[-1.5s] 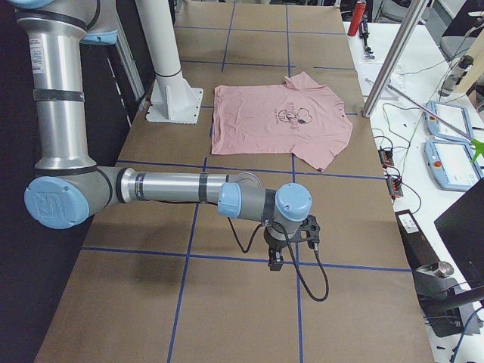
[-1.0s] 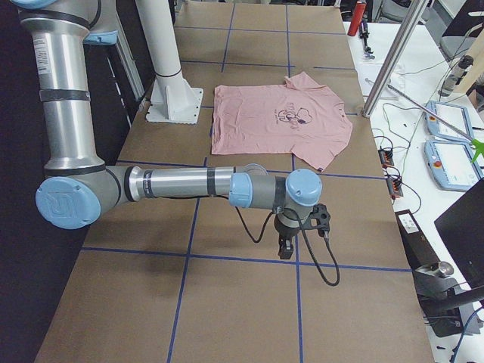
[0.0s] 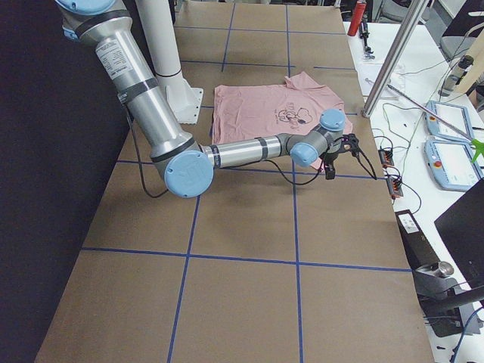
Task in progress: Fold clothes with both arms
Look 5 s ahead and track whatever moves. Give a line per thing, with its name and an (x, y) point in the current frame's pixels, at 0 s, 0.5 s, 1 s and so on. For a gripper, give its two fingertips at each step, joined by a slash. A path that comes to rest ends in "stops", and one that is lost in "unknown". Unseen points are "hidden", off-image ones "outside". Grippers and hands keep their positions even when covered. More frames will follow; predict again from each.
robot's left gripper: outside/(295, 5) (302, 9)/(298, 16) (302, 10)/(298, 17) (302, 10)/(298, 17) (302, 10)/(298, 17) (302, 10)/(298, 17) (302, 10)/(298, 17) (302, 10)/(298, 17) (306, 19)/(303, 25) (299, 49)/(300, 56) (298, 68)/(299, 76)
robot's right gripper: (324, 160)/(328, 178) (322, 157)/(326, 173) (320, 162)/(323, 176) (320, 164)/(323, 174) (322, 164)/(322, 164) (318, 136)/(319, 137) (314, 118)/(314, 119) (318, 117)/(319, 120) (312, 110)/(314, 123) (299, 118)/(299, 133) (293, 122)/(292, 138)

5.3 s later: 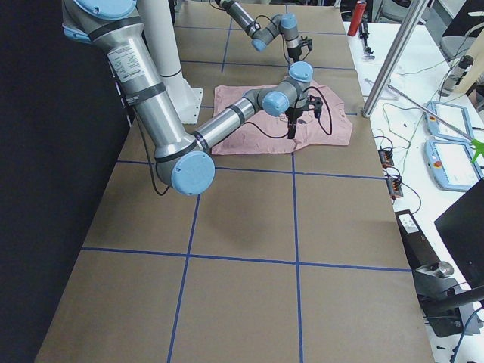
robot's left gripper: (298, 72)/(299, 79) (300, 73)/(301, 80) (302, 75)/(303, 80) (305, 78)/(305, 78) (310, 82)/(311, 83) (308, 95)/(308, 95) (303, 92)/(306, 96) (283, 83)/(286, 88) (275, 73)/(278, 78) stops
robot's right gripper: (290, 122)/(290, 138) (286, 120)/(285, 136) (284, 119)/(284, 136) (282, 120)/(282, 137) (280, 123)/(280, 139) (279, 123)/(279, 139) (274, 121)/(273, 137) (255, 127)/(252, 143) (239, 138)/(235, 153) (226, 141)/(221, 156) (220, 143)/(215, 156)

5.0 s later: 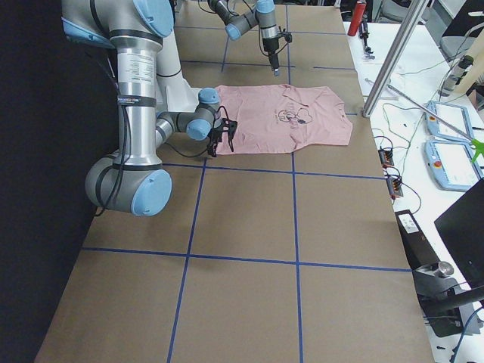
robot's left gripper: (274, 73)/(276, 78) (274, 73)/(276, 78) (274, 73)/(276, 78) (272, 74)/(275, 79) (250, 75)/(254, 80) (220, 80)/(225, 87) (216, 84)/(221, 92) (216, 85)/(221, 93) (216, 87)/(221, 94) (217, 90)/(220, 95) (218, 90)/(219, 90)
robot's right gripper: (220, 143)/(215, 156) (218, 146)/(213, 158) (217, 150)/(214, 156) (216, 151)/(216, 151) (217, 143)/(217, 143) (218, 137)/(218, 137) stops

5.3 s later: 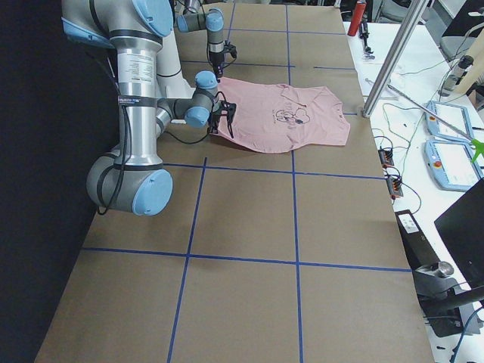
pink T-shirt: (279, 116) (270, 113) (261, 111) (267, 112) (273, 113) (281, 115) (286, 114) stops
robot's left gripper: (218, 84)/(218, 84) (216, 73)/(216, 73) (210, 65)/(210, 65) (214, 64)/(214, 64) (241, 62)/(241, 62) (271, 68)/(271, 68) (292, 70)/(292, 71) (299, 75)/(299, 75) (302, 78)/(302, 78) stops
robot's right gripper: (216, 132)/(216, 133) (205, 122)/(205, 123) (190, 113)/(190, 113) (206, 112)/(206, 113) (244, 112)/(244, 113) (279, 112)/(279, 112) (303, 122)/(303, 123) (313, 128)/(313, 129) (316, 129)/(316, 130) (316, 130)/(316, 130) (316, 126)/(313, 133)

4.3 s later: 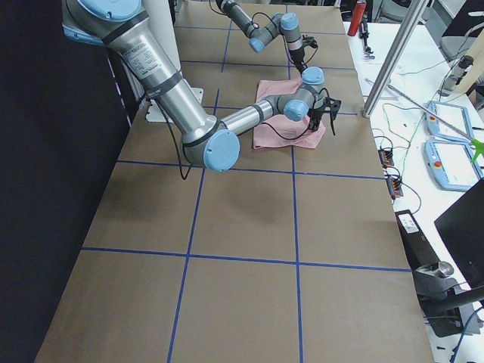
pink T-shirt: (289, 114) (289, 114) (289, 115) (290, 115) (290, 115) (290, 115) (290, 115) (290, 115) (278, 121) (263, 128) (247, 132)
robot's left gripper: (303, 79)/(303, 80) (303, 80)/(303, 80) (300, 76)/(306, 81) (298, 73)/(305, 79) (294, 72)/(301, 77) (291, 70)/(298, 75) (289, 70)/(296, 76) stops
robot's right gripper: (316, 130)/(316, 130) (315, 129)/(315, 130) (315, 122)/(310, 135) (291, 123)/(285, 139) (264, 133)/(259, 148) (257, 139)/(253, 151) (256, 143)/(253, 151) (255, 146)/(255, 147) (247, 146)/(247, 146) (212, 147)/(212, 147) (180, 140)/(179, 142)

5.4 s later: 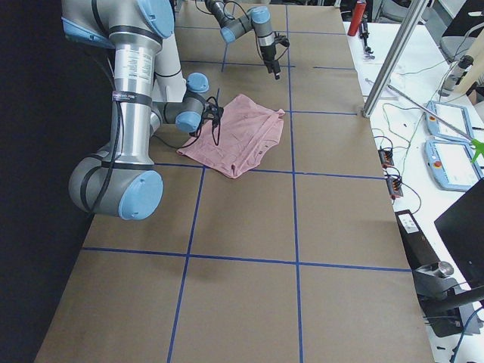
pink T-shirt: (234, 136) (234, 136) (234, 136) (234, 136) (238, 134) (246, 128) (255, 122) (264, 119) (274, 116) (280, 115) (281, 115)
robot's left gripper: (271, 75)/(277, 81) (243, 88)/(250, 95) (238, 92)/(246, 100) (239, 94)/(245, 100) (242, 98)/(242, 98) (253, 93)/(253, 93) (277, 86)/(278, 86) (303, 85)/(303, 85) (317, 91)/(317, 91) (321, 93)/(322, 93) (320, 89)/(323, 94)
robot's right gripper: (201, 124)/(196, 136) (228, 110)/(220, 126) (232, 109)/(224, 125) (232, 109)/(224, 125) (232, 109)/(225, 125) (232, 110)/(225, 126) (234, 110)/(227, 126) (237, 109)/(230, 125) (240, 110)/(232, 126) (244, 111)/(237, 127) (245, 111)/(238, 127)

